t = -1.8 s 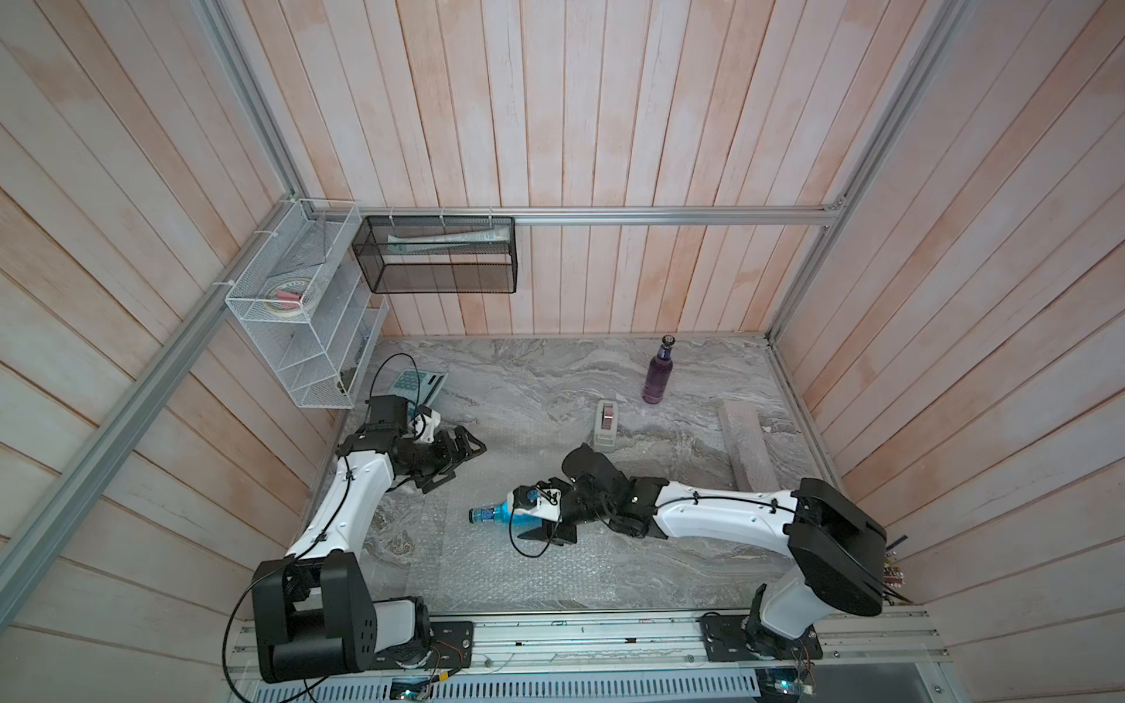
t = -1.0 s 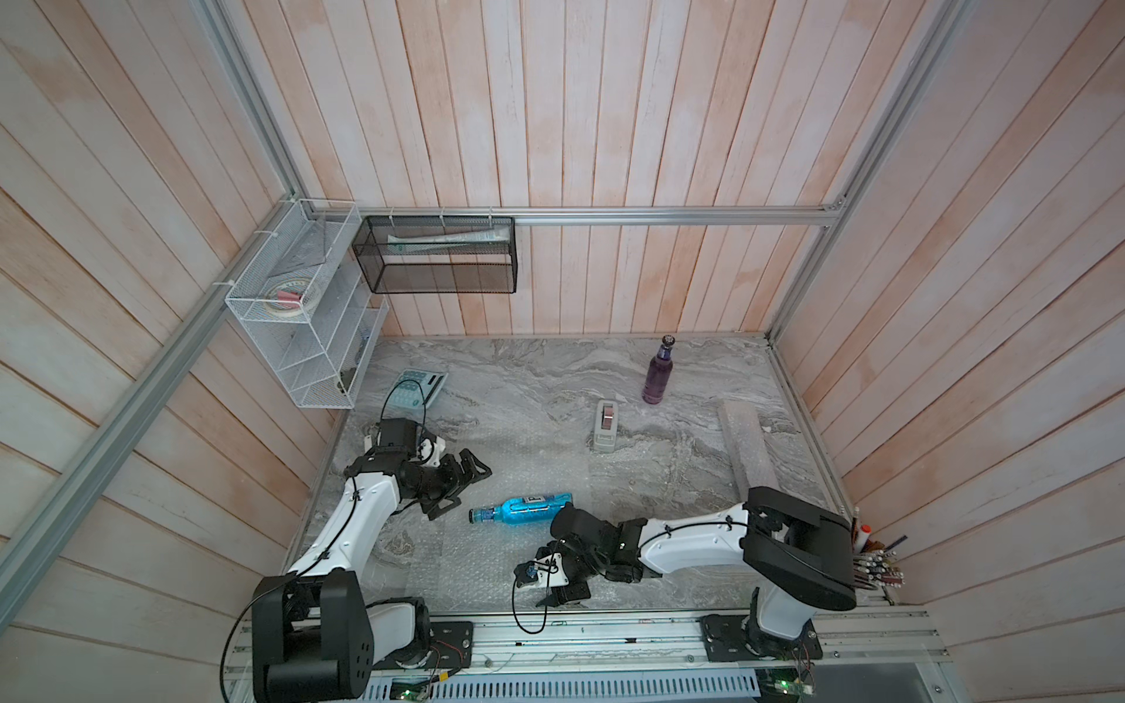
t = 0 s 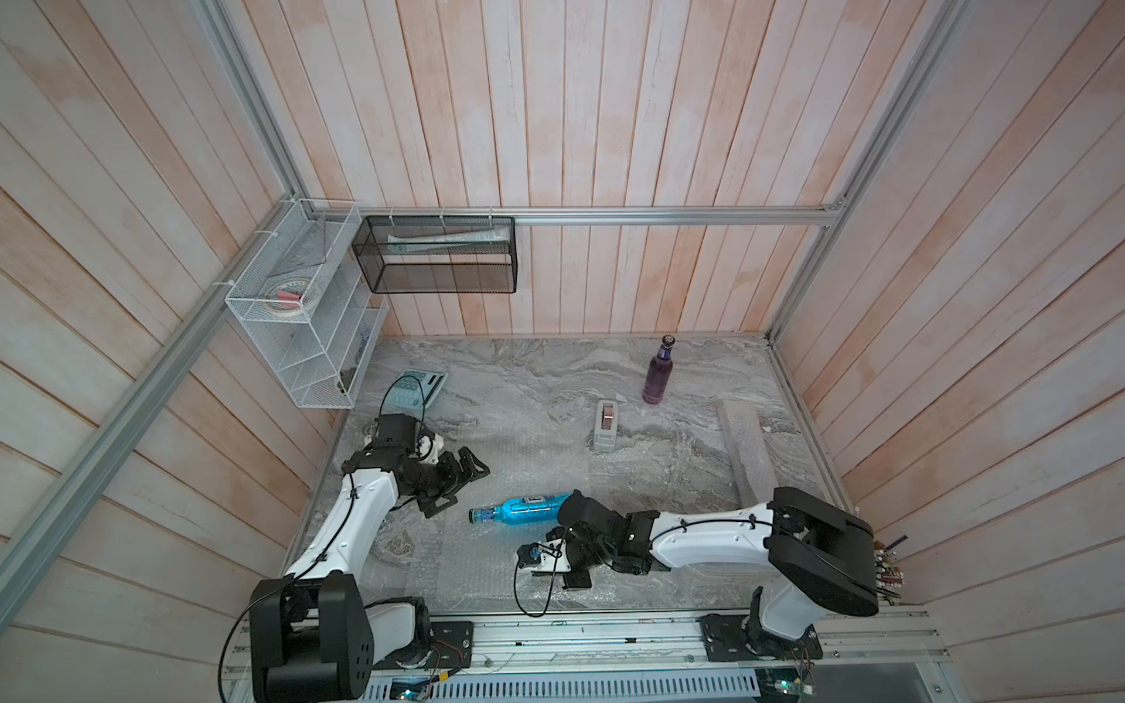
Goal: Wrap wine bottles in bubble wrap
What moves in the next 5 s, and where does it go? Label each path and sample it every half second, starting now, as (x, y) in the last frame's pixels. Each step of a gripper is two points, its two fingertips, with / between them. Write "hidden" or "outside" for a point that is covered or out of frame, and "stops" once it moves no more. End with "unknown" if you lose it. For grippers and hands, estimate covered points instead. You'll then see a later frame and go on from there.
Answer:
bubble wrap sheet: (517, 508) (518, 483) (519, 483) (519, 483) (519, 483) (518, 486) (516, 498) stops
robot's left gripper: (457, 498)/(488, 471) (451, 451)/(484, 429) (461, 480)/(485, 461) (472, 479)/(491, 465) (469, 491)/(489, 479) (462, 500)/(483, 489) (460, 491)/(482, 478) (464, 476)/(486, 466) (470, 438)/(488, 447) (491, 506)/(499, 541) (514, 512)/(512, 553)
robot's right gripper: (535, 573)/(534, 571) (535, 485)/(535, 482) (533, 482)/(534, 476) (532, 471)/(535, 453) (542, 479)/(545, 454) (533, 516)/(533, 493) (533, 533)/(530, 508) stops

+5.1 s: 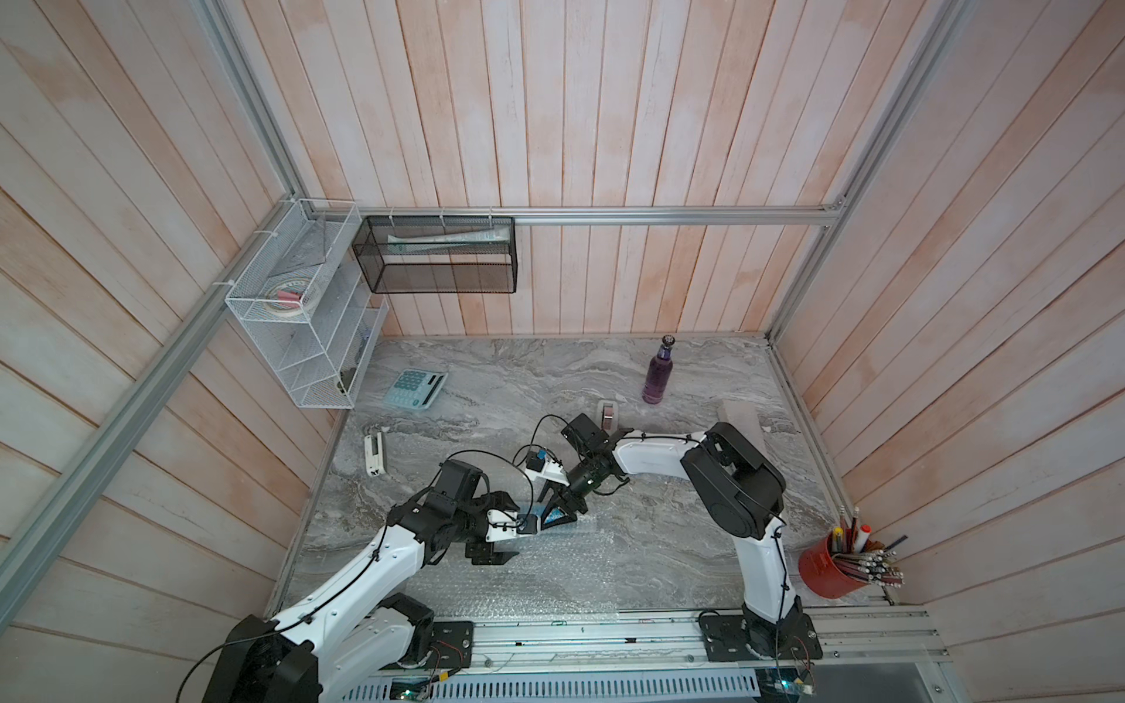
robot's left gripper: (518, 511)/(516, 552) (521, 504)/(519, 538) (516, 511)/(515, 536) (516, 520)/(518, 543) (519, 520)/(522, 539) (521, 495)/(526, 534) (503, 505)/(509, 557) (518, 497)/(512, 543) (517, 491)/(512, 519) stops
robot's right gripper: (538, 528)/(536, 513) (538, 528)/(536, 514) (540, 531)/(538, 512) (566, 536)/(566, 499) (557, 533)/(555, 497) (554, 524)/(552, 499) (549, 522)/(548, 501) (539, 519)/(539, 504) (539, 519)/(539, 505) (543, 519)/(543, 494) (560, 536)/(559, 496)

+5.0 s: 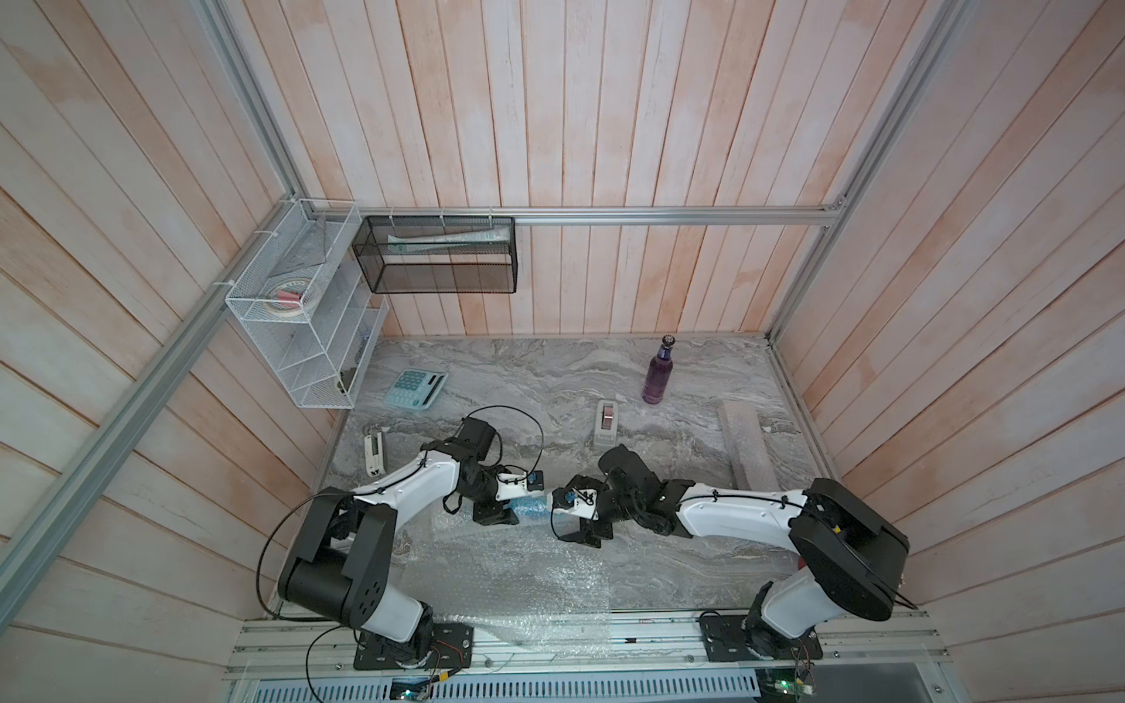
robot's left gripper: (516, 498)/(516, 522) (520, 498)/(521, 519) (526, 482)/(527, 521) (507, 451)/(524, 492) (464, 439)/(501, 453) (473, 441)/(510, 440) (516, 446)/(544, 440) (578, 424)/(597, 417) (602, 428)/(617, 422) stops
robot's right gripper: (560, 536)/(559, 496) (555, 523)/(553, 486) (552, 513)/(551, 486) (547, 509)/(547, 485) (545, 509)/(547, 481) (546, 489)/(551, 457) (599, 439)/(616, 422) (626, 423)/(642, 421) (618, 423)/(631, 422) stops

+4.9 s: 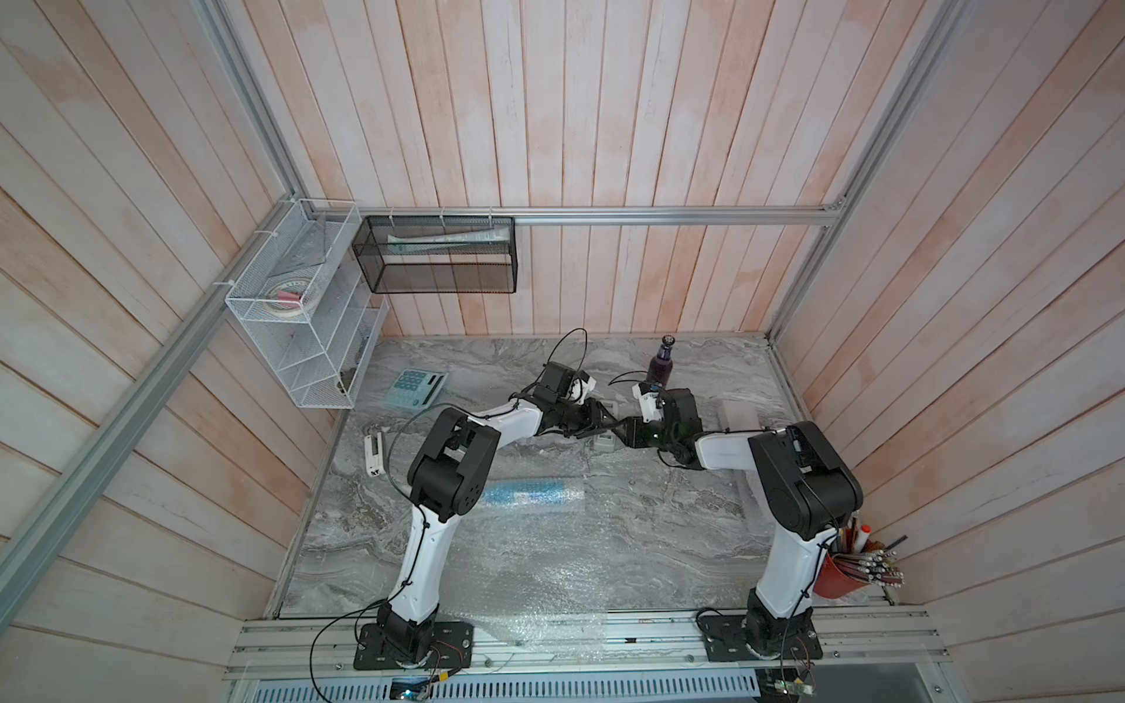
robot's left gripper: (607, 428)/(618, 423) (610, 428)/(612, 427) (608, 429)/(608, 429) (611, 426)/(611, 426) (606, 447)/(606, 447) (606, 453)/(606, 453) (600, 466)/(601, 466) (547, 426)/(547, 426) (495, 448)/(495, 448) (483, 456)/(483, 456) (483, 461)/(483, 461)
robot's right gripper: (613, 427)/(624, 427) (613, 426)/(624, 426) (613, 426)/(623, 426) (612, 426)/(622, 426) (613, 427)/(623, 427) (613, 427)/(624, 427) (619, 425)/(630, 425) (587, 435)/(605, 421) (545, 446)/(560, 434) (531, 457)/(541, 443) (524, 472)/(529, 462)

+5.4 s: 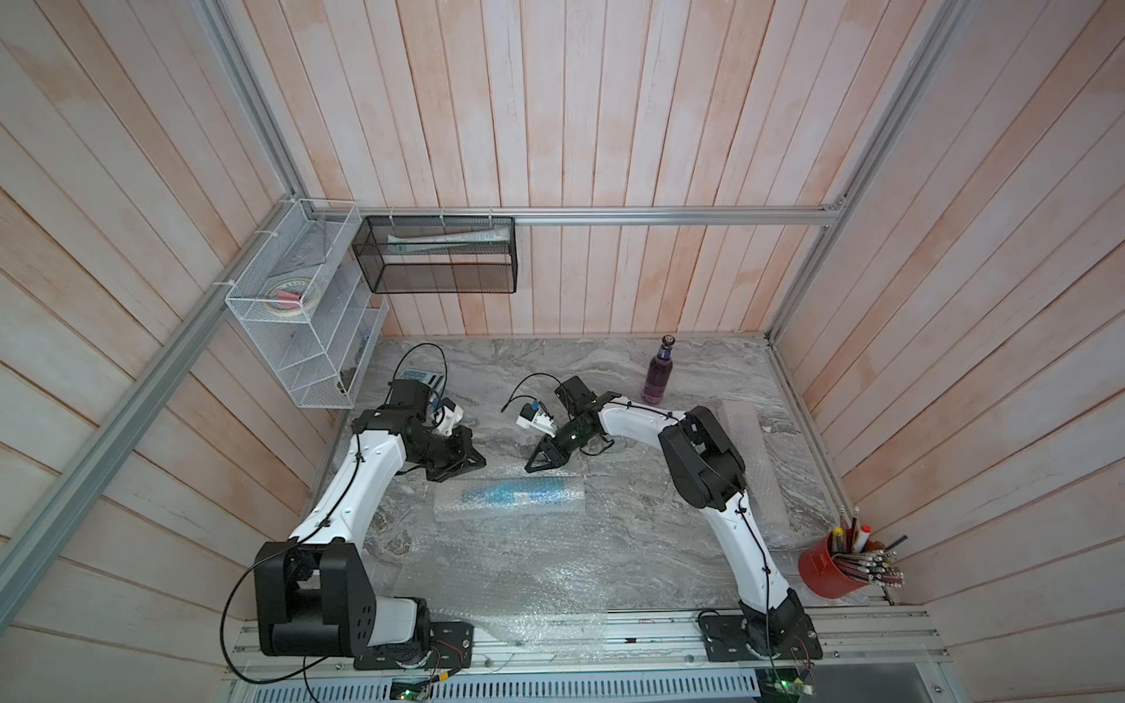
robot's left gripper: (484, 463)/(485, 463) (485, 464)/(485, 464) (484, 456)/(485, 456) (490, 452)/(490, 452) (495, 433)/(495, 433) (511, 447)/(511, 447) (510, 470)/(510, 470) stops
robot's right gripper: (526, 470)/(528, 467) (526, 469)/(527, 466) (525, 481)/(525, 477) (525, 492)/(525, 487) (525, 497)/(525, 492) (524, 498)/(525, 492) (527, 485)/(528, 474) (522, 457)/(525, 441) (521, 473)/(522, 459) (523, 499)/(523, 482) (522, 504)/(525, 480)

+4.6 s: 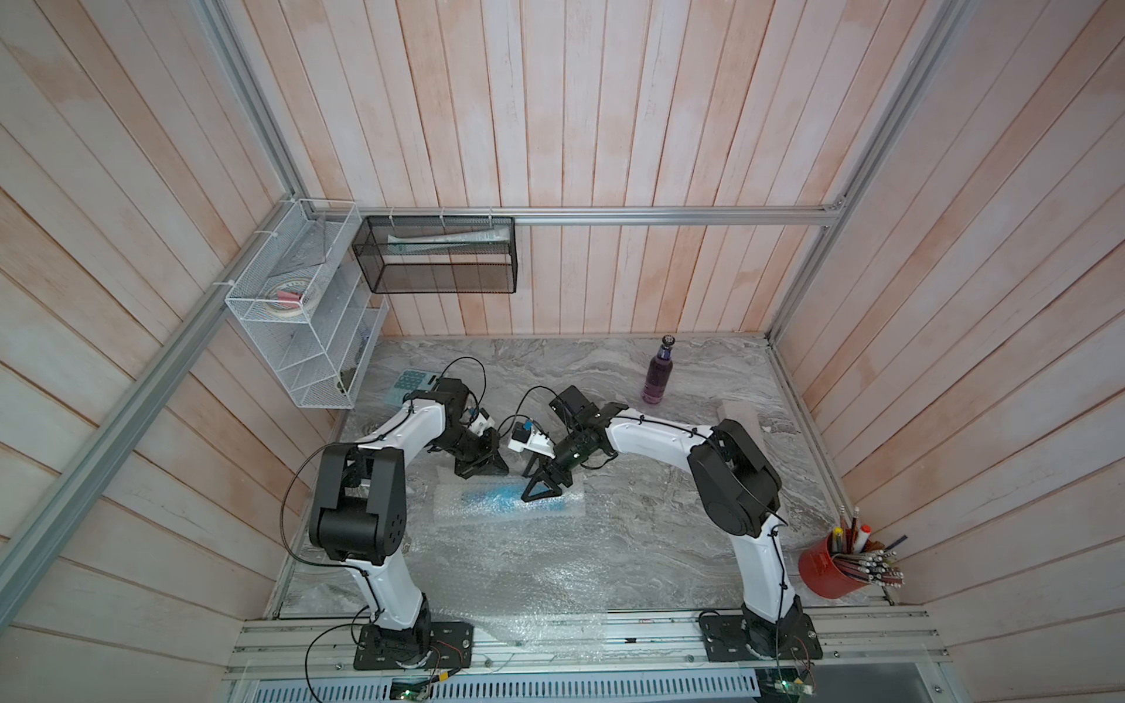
robot's left gripper: (507, 472)/(508, 471) (504, 469)/(504, 469) (502, 468)/(503, 468) (504, 476)/(505, 476) (509, 492)/(509, 492) (512, 502)/(512, 502) (511, 505)/(511, 505) (510, 507)/(510, 507) (510, 507)/(510, 507) (510, 507)/(510, 506) (500, 520)/(505, 517)

